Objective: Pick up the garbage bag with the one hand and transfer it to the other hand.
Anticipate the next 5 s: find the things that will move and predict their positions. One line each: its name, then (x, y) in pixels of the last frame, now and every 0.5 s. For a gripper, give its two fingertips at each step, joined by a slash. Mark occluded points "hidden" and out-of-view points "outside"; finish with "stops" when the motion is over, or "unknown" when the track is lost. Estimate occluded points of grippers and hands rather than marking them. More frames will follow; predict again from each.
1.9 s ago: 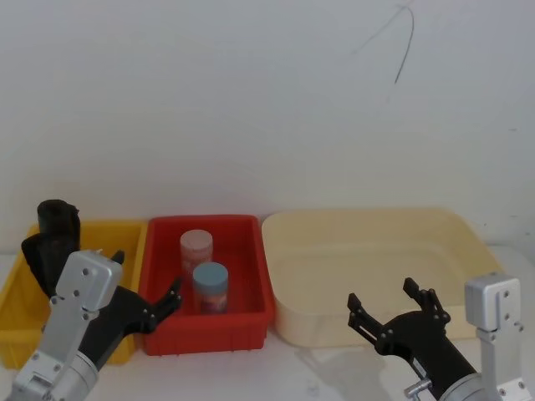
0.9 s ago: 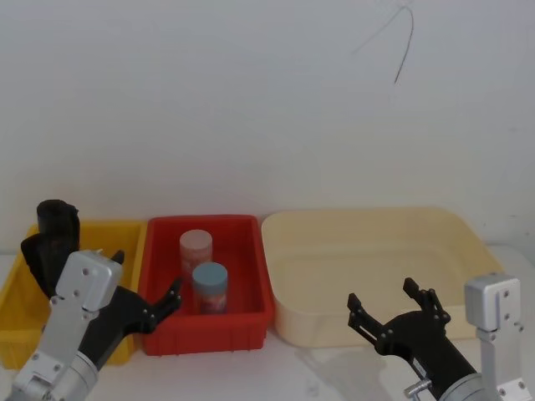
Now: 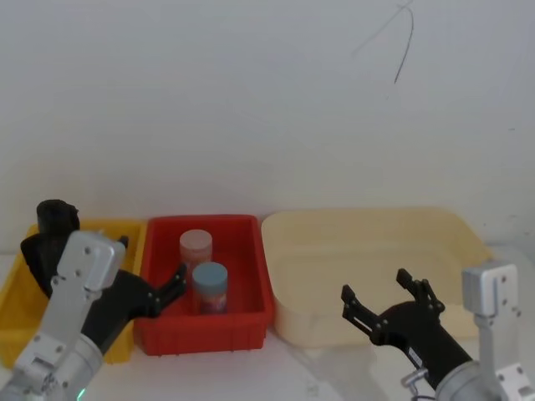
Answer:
robot's left gripper: (131, 237)/(186, 264) (117, 237)/(179, 257) (51, 257)/(120, 266) (10, 262)/(79, 268) (7, 259)/(71, 264) (17, 250)/(77, 254) (30, 247)/(87, 250) (40, 244)/(94, 247) stops
robot's right gripper: (346, 288)/(398, 271) (304, 265)/(354, 244) (255, 250)/(304, 227) (225, 241)/(273, 218) (210, 238)/(259, 215) (209, 232)/(257, 211) (214, 229)/(262, 210) (213, 235)/(260, 216) (197, 257)/(243, 236) (186, 268)/(231, 246) (182, 276)/(226, 254)

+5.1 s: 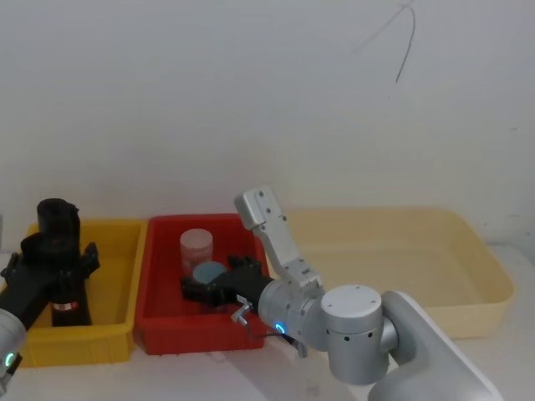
black garbage bag roll: (59, 279) (59, 279) (59, 279) (59, 279) (61, 278) (63, 277) (66, 275) (80, 250) (103, 196) (143, 163) (197, 167)
toothpick jar with blue lid: (211, 289) (211, 289) (211, 289) (211, 289) (211, 289) (211, 289) (211, 287) (215, 261) (240, 204) (291, 175) (344, 194)
robot's left gripper: (43, 242)/(97, 245) (43, 242)/(97, 245) (43, 242)/(97, 245) (44, 242)/(96, 245) (55, 242)/(86, 244) (58, 243)/(82, 244) (65, 241)/(88, 242) (79, 217)/(102, 221) (101, 147)/(125, 154) (149, 113)/(170, 120) (213, 121)/(230, 128)
robot's right gripper: (182, 278)/(226, 255) (183, 282)/(226, 258) (188, 280)/(222, 261) (191, 278)/(219, 263) (191, 278)/(219, 263) (191, 279)/(219, 263) (191, 279)/(219, 263) (192, 256)/(220, 242) (220, 179)/(251, 170) (285, 139)/(317, 132) (353, 164)/(386, 161)

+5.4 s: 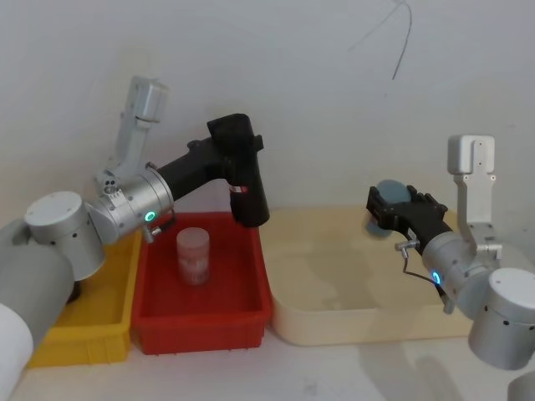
black garbage bag roll: (241, 170) (246, 171) (251, 173) stops
toothpick jar with blue lid: (387, 209) (365, 231) (342, 253) (336, 258) (343, 257) stops
robot's left gripper: (252, 131)/(268, 138) (262, 134)/(277, 142) stops
robot's right gripper: (376, 188)/(408, 186) (379, 189)/(410, 189) (371, 188)/(416, 188) (362, 188)/(409, 187) (339, 191)/(385, 186) (297, 202)/(339, 185) (262, 214)/(302, 185) (250, 217)/(290, 189) (242, 209)/(282, 183) (234, 203)/(274, 178) (231, 200)/(268, 178)

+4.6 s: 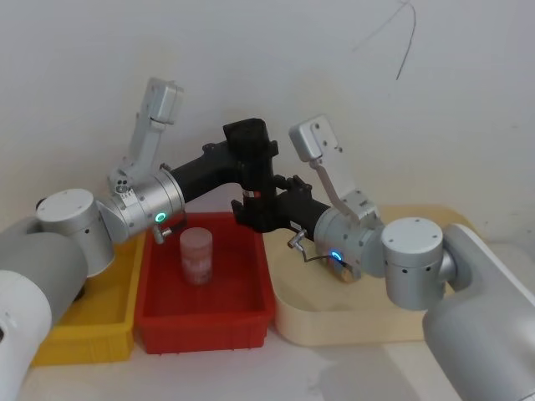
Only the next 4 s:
black garbage bag roll: (254, 175) (254, 175) (253, 175) (253, 175) (264, 170) (308, 160) (375, 150) (414, 246) (405, 298)
robot's left gripper: (265, 136)/(280, 143) (265, 136)/(280, 143) (265, 136)/(280, 143) (263, 135)/(282, 144) (256, 132)/(289, 148) stops
robot's right gripper: (233, 202)/(273, 177) (232, 198)/(265, 179) (237, 194)/(259, 181) (236, 194)/(259, 181) (243, 190)/(265, 177) (289, 176)/(312, 167) (359, 165)/(385, 158) (382, 163)/(425, 154) (389, 163)/(438, 152)

